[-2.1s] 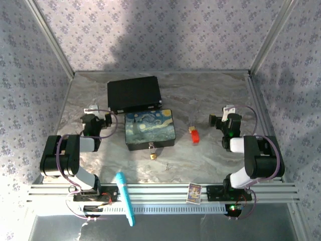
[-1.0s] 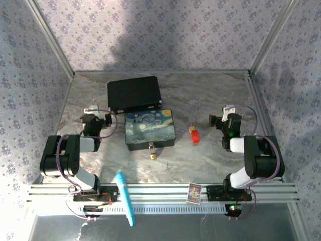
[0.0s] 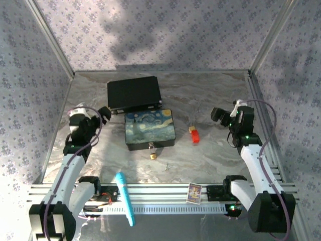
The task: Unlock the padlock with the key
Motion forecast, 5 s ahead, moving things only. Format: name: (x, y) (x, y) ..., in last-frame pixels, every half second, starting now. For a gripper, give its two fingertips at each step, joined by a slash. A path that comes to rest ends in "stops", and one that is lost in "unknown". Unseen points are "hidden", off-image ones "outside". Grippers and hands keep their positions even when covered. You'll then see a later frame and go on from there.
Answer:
small silver key: (168, 168) (168, 168) (168, 168) hidden hidden hidden hidden (168, 153) (167, 150) (166, 147) (165, 145)
robot's left gripper: (92, 117)/(106, 108) (123, 128)/(136, 122) (136, 147)/(149, 143) (134, 148)/(147, 143) (133, 149)/(146, 142) (133, 148)/(147, 141) (144, 145)/(153, 139) (157, 146)/(165, 142) (162, 145)/(167, 142) (164, 145)/(166, 144) (166, 141)/(166, 141)
robot's right gripper: (215, 110)/(231, 115) (184, 137)/(199, 139) (170, 159)/(183, 158) (163, 164)/(171, 163) (164, 169)/(169, 168) (167, 167)/(167, 167) (172, 161)/(172, 161) (169, 154)/(169, 154) (169, 149)/(169, 149) (168, 148)/(168, 148) (164, 147)/(176, 143)

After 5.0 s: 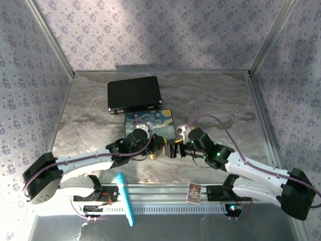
small silver key: (165, 145) (165, 136) (165, 137) (164, 136) (164, 136) (165, 137) (167, 139) (170, 147) (170, 152) stops
robot's left gripper: (166, 141)/(166, 141) (164, 132)/(164, 132) (164, 131)/(164, 131) (163, 130)/(163, 130) (164, 131)/(164, 131) (164, 131)/(164, 131) (152, 135)/(161, 130) (140, 149)/(149, 146) (145, 149)/(154, 147) (154, 150)/(158, 149) (157, 149)/(161, 148)
robot's right gripper: (164, 147)/(176, 143) (166, 132)/(169, 132) (165, 132)/(166, 132) (166, 135)/(167, 135) (165, 136)/(166, 136) (165, 136)/(165, 136) (169, 139)/(169, 139) (172, 149)/(172, 149) (171, 153)/(171, 153) stops

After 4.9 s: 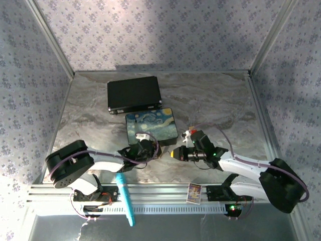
small silver key: (170, 153) (171, 155) (171, 157) (166, 156) (163, 156) (162, 154) (161, 153) (161, 154) (165, 154) (168, 151) (165, 147)
brass padlock: (156, 153) hidden hidden hidden hidden hidden hidden hidden hidden hidden (155, 147)
Starry Night tin box: (151, 129) (151, 129) (151, 129) (150, 128) (149, 127) (148, 126) stops
robot's left gripper: (159, 149)/(160, 149) (157, 152)/(164, 151) (157, 153)/(159, 152) (158, 151)/(159, 151) (158, 150)/(159, 150) (158, 149)/(159, 148) (157, 149)/(158, 148) (156, 149)/(157, 149) (154, 149)/(157, 148) (148, 149)/(156, 143) (155, 146)/(159, 139)
robot's right gripper: (172, 154)/(172, 154) (173, 156)/(173, 156) (173, 158)/(173, 158) (166, 157)/(166, 157) (165, 158)/(165, 158) (164, 154)/(164, 155) (163, 151)/(163, 152) (161, 151)/(161, 151) (169, 154)/(169, 154) (172, 148)/(172, 149) (166, 142)/(166, 143)

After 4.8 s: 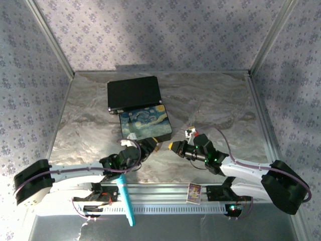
small silver key: (168, 149) (161, 143) (160, 143) (159, 144) hidden (165, 145) (164, 145) (164, 145) (164, 145) (169, 147) (171, 149)
robot's left gripper: (151, 147)/(156, 141) (158, 145)/(160, 139) (157, 140)/(157, 140) (155, 131)/(155, 131) (159, 137)/(159, 137) (165, 141)/(165, 141) (165, 139)/(165, 139) (165, 139)/(165, 139) (149, 135)/(159, 134) (138, 153)/(149, 147) (145, 151)/(157, 146)
robot's right gripper: (169, 146)/(170, 146) (162, 140)/(162, 140) (161, 141)/(161, 141) (165, 135)/(178, 138) (170, 145)/(181, 141) (168, 144)/(169, 142) (164, 145)/(165, 143) (164, 144)/(165, 144) (166, 145)/(166, 145) (171, 148)/(171, 148) (173, 150)/(173, 150)

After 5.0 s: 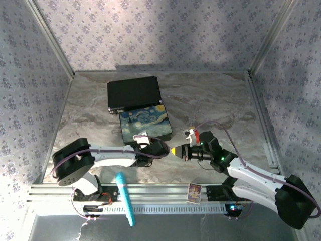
small silver key: (171, 149) (171, 149) (171, 150) (169, 153) (164, 156) (159, 158) stops
robot's left gripper: (145, 151)/(157, 146) (144, 151)/(156, 146) (146, 150)/(155, 146) (145, 152)/(152, 149) (146, 152)/(150, 150) (149, 152)/(152, 150) (147, 152)/(153, 148) (146, 148)/(153, 144) (144, 149)/(152, 145) (147, 150)/(151, 148) (148, 151)/(151, 150)
robot's right gripper: (173, 150)/(173, 150) (174, 151)/(174, 151) (174, 151)/(174, 151) (171, 154)/(171, 154) (167, 157)/(167, 157) (161, 159)/(161, 159) (160, 158)/(160, 158) (162, 158)/(162, 158) (161, 159)/(161, 159) stops

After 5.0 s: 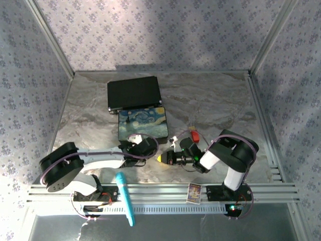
small silver key: (156, 157) (156, 158) (155, 155) (154, 153) (152, 152) (154, 150) (155, 149) (157, 148) (158, 147) (160, 145) (160, 144)
Starry Night tin box: (143, 127) (142, 127) (140, 126) (140, 126) (139, 125) (141, 124) (142, 124) (143, 123) (145, 122) (146, 121) (147, 121)
robot's left gripper: (148, 152)/(151, 150) (150, 151)/(151, 150) (148, 150)/(149, 149) (149, 149)/(150, 148) (148, 147)/(148, 147) (148, 145)/(148, 145) (150, 144)/(151, 144) (152, 144)/(153, 144) (154, 143)/(154, 143) stops
robot's right gripper: (159, 159)/(159, 159) (159, 158)/(159, 158) (158, 155)/(158, 155) (157, 152)/(157, 153) (155, 151)/(155, 151) (154, 150)/(154, 150) (156, 149)/(156, 149) (159, 148)/(159, 148) (160, 147)/(160, 147) (161, 145)/(161, 145) (161, 144)/(161, 144)

